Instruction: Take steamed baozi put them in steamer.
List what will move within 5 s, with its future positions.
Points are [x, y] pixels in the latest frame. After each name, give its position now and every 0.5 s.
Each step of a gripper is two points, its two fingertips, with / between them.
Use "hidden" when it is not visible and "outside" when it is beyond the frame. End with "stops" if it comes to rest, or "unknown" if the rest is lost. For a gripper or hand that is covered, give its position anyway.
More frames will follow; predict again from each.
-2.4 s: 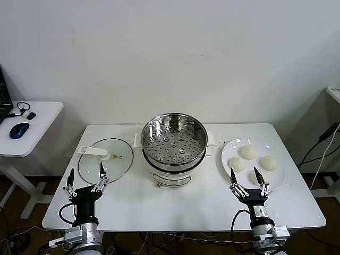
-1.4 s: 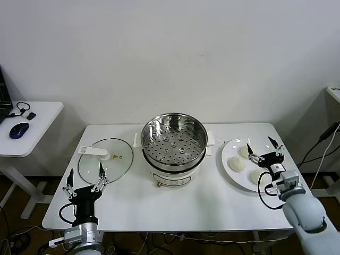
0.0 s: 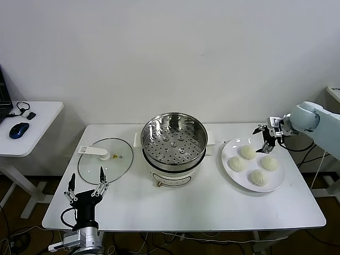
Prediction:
white baozi: [248, 152] [248, 152] [248, 152] [248, 152] [248, 152] [248, 152] [244, 139] [240, 125] [207, 118] [181, 119] [175, 120]
robot's left gripper: [74, 170]/[101, 164] [72, 171]/[99, 165] [68, 173]/[95, 166] [69, 172]/[96, 166] [67, 173]/[95, 166] [67, 172]/[94, 165] [65, 172]/[92, 165] [68, 170]/[95, 164] [67, 171]/[94, 164] [65, 171]/[92, 164] [64, 172]/[92, 164]
robot's right gripper: [255, 136]/[258, 154] [253, 136]/[258, 152] [248, 141]/[254, 157] [248, 143]/[253, 159] [247, 145]/[251, 160] [247, 147]/[251, 159] [248, 136]/[253, 149] [234, 119]/[241, 133] [198, 112]/[209, 124] [171, 115]/[186, 122] [169, 117]/[183, 122]

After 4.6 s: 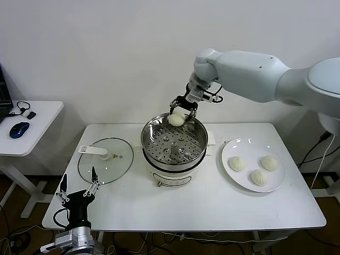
white baozi: [176, 119] [175, 120] [172, 125] [171, 129] stops
robot's right gripper: [170, 115]/[185, 121] [168, 119]/[183, 124] [164, 125]/[179, 130] [165, 122]/[182, 128] [175, 121]/[194, 129] [210, 121]/[228, 134] [241, 134]/[251, 151] [245, 147]/[252, 164] [241, 153]/[246, 170] [238, 154]/[242, 171] [236, 155]/[240, 172]

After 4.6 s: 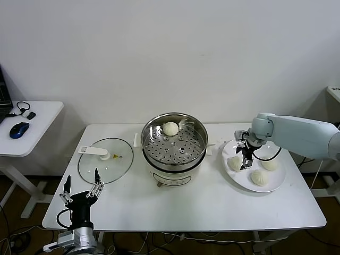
white baozi: [237, 164] [237, 161] [237, 158] [236, 155] [219, 136] [190, 130] [166, 135] [157, 141] stops
robot's left gripper: [69, 173]/[96, 166] [68, 173]/[94, 165] [67, 173]/[94, 165] [70, 172]/[97, 165] [75, 170]/[102, 164] [76, 170]/[103, 163] [77, 170]/[103, 164] [77, 170]/[103, 164] [76, 169]/[103, 163] [77, 169]/[104, 163] [81, 170]/[108, 164]
robot's right gripper: [238, 154]/[241, 171] [236, 155]/[240, 172] [237, 159]/[240, 170] [236, 149]/[239, 161] [219, 127]/[223, 140] [188, 123]/[192, 136] [163, 132]/[165, 144] [157, 135]/[159, 148] [160, 127]/[163, 144] [194, 120]/[198, 138] [236, 132]/[243, 149]

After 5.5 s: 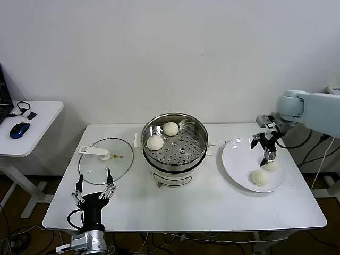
white baozi: [259, 177] [259, 177] [259, 177] [259, 177] [259, 177] [257, 166] [237, 143] [207, 134] [188, 140] [181, 147] [178, 150]
robot's left gripper: [81, 172]/[108, 166] [81, 174]/[108, 169] [80, 175]/[107, 169] [79, 174]/[105, 169] [78, 173]/[105, 168] [79, 172]/[106, 166] [79, 171]/[106, 166] [76, 172]/[103, 166] [76, 172]/[103, 166] [74, 172]/[102, 166] [69, 173]/[97, 166]
robot's right gripper: [253, 150]/[261, 168] [258, 165]/[267, 183] [258, 168]/[266, 186] [257, 170]/[265, 187] [258, 172]/[263, 183] [258, 165]/[263, 174] [237, 138]/[243, 148] [202, 126]/[212, 135] [180, 137]/[193, 143] [173, 145]/[187, 149] [168, 150]/[181, 153]

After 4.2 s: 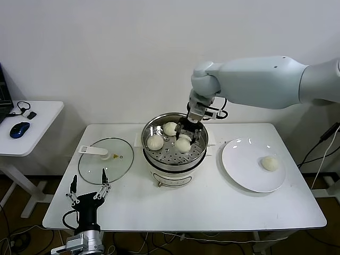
white baozi: [183, 145] [180, 148] [177, 151] [174, 155] stops
robot's right gripper: [177, 141]/[191, 146] [170, 147]/[184, 151] [168, 151]/[182, 154] [164, 147]/[185, 151] [187, 133]/[208, 140] [233, 130]/[249, 144] [257, 137]/[271, 152] [266, 147]/[279, 162] [269, 152]/[280, 168] [269, 157]/[278, 173] [269, 159]/[275, 169]

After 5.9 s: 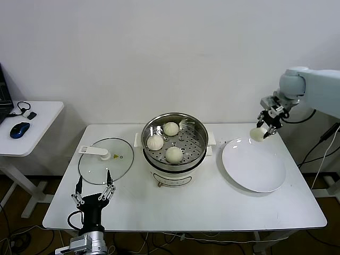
white baozi: [258, 134] [232, 127] [205, 126] [197, 134] [196, 137] [195, 140] stops
robot's left gripper: [81, 174]/[107, 168] [82, 171]/[108, 166] [78, 171]/[105, 165] [74, 173]/[101, 166] [74, 173]/[101, 166] [74, 172]/[101, 165] [73, 172]/[100, 165] [75, 170]/[102, 164] [77, 169]/[104, 163] [78, 170]/[105, 164] [80, 171]/[107, 167]
robot's right gripper: [259, 132]/[265, 141] [236, 124]/[241, 134] [208, 121]/[213, 132] [198, 129]/[202, 140] [195, 134]/[199, 145] [194, 128]/[199, 145] [205, 122]/[210, 139] [221, 117]/[222, 136] [226, 116]/[217, 134] [213, 110]/[197, 126] [261, 138]/[238, 144]

